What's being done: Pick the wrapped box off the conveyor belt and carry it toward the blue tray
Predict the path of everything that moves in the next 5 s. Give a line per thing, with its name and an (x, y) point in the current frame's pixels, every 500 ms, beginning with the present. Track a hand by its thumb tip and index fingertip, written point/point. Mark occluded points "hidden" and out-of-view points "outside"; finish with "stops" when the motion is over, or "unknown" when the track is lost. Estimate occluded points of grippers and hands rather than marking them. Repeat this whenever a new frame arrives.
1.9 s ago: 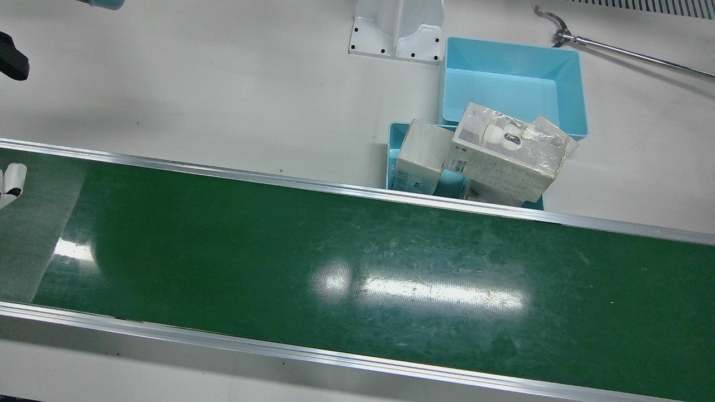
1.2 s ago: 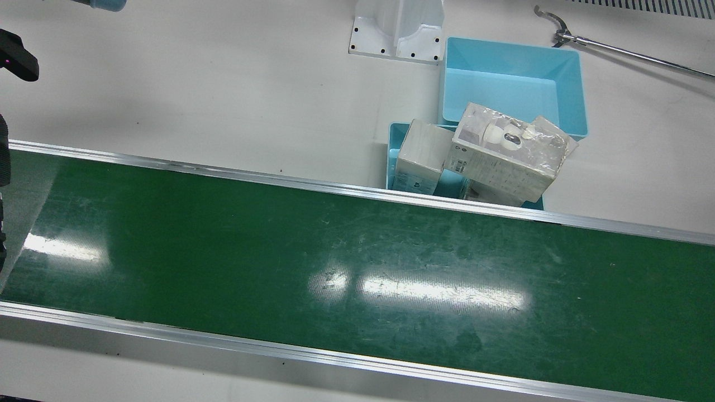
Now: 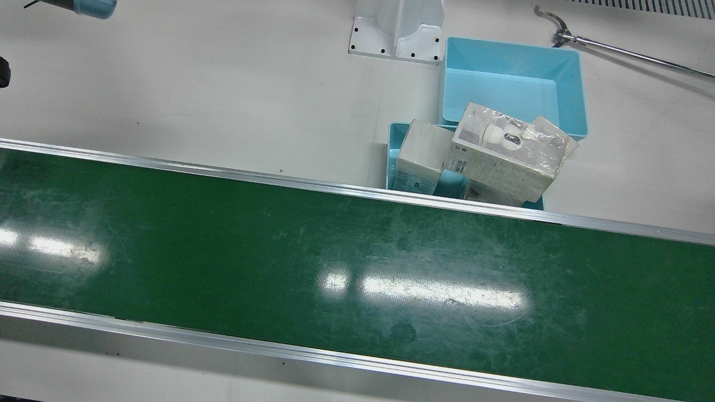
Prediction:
plastic-wrapped white box: hidden hidden hidden hidden (711, 299) (707, 298) (701, 296) (693, 293) (679, 288) (664, 283) (648, 278)
five-fingered robot hand: outside outside outside outside (3, 80)/(16, 255) (62, 84)/(65, 258) (170, 90)/(155, 264) (261, 97)/(230, 266) (211, 105)/(178, 226) (161, 114)/(127, 186) (121, 120)/(85, 152)

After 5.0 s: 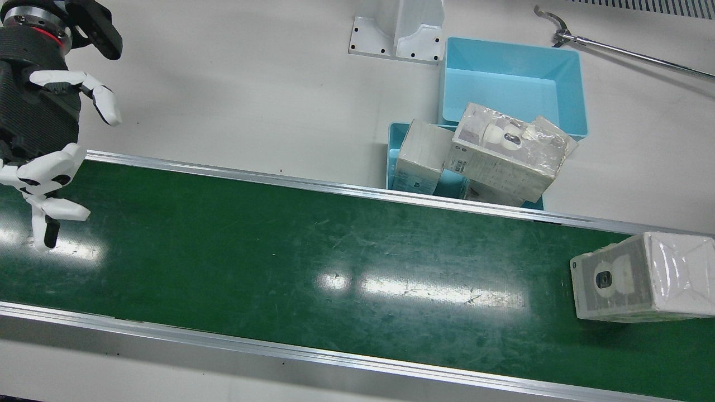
plastic-wrapped white box: (650, 278) (624, 274) (594, 270) (565, 266) (537, 262) (509, 258) (480, 253) (450, 249) (421, 244) (405, 233) (422, 202)
five-fingered robot hand: (115, 122)/(78, 148) (197, 95)/(174, 195) (267, 129)/(243, 256) (331, 159)/(306, 307) (361, 169)/(337, 310) (391, 179)/(369, 312) (411, 186)/(390, 314) (410, 189)/(391, 313) (409, 192)/(392, 312) (410, 187)/(399, 300) (416, 160)/(424, 259)

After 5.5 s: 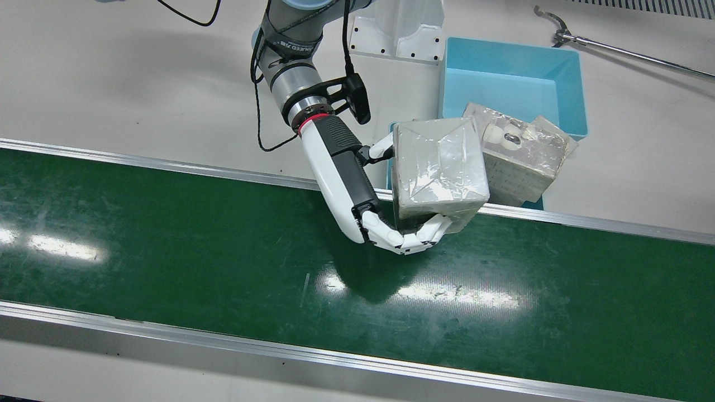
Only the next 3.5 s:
plastic-wrapped white box: (439, 173) (471, 148) (503, 124) (535, 99) (529, 97) (507, 105) (475, 121) (442, 138)
white product box with open flap: (511, 154) (511, 154) (511, 154) (511, 154) (511, 154) (512, 158) (515, 165) (518, 172)
five-fingered robot hand: (421, 134)/(447, 220) (449, 114)/(474, 192) (477, 94)/(501, 165) (505, 74)/(528, 137) (499, 71)/(526, 133) (486, 59)/(510, 135) (468, 38)/(483, 141) (450, 17)/(456, 147)

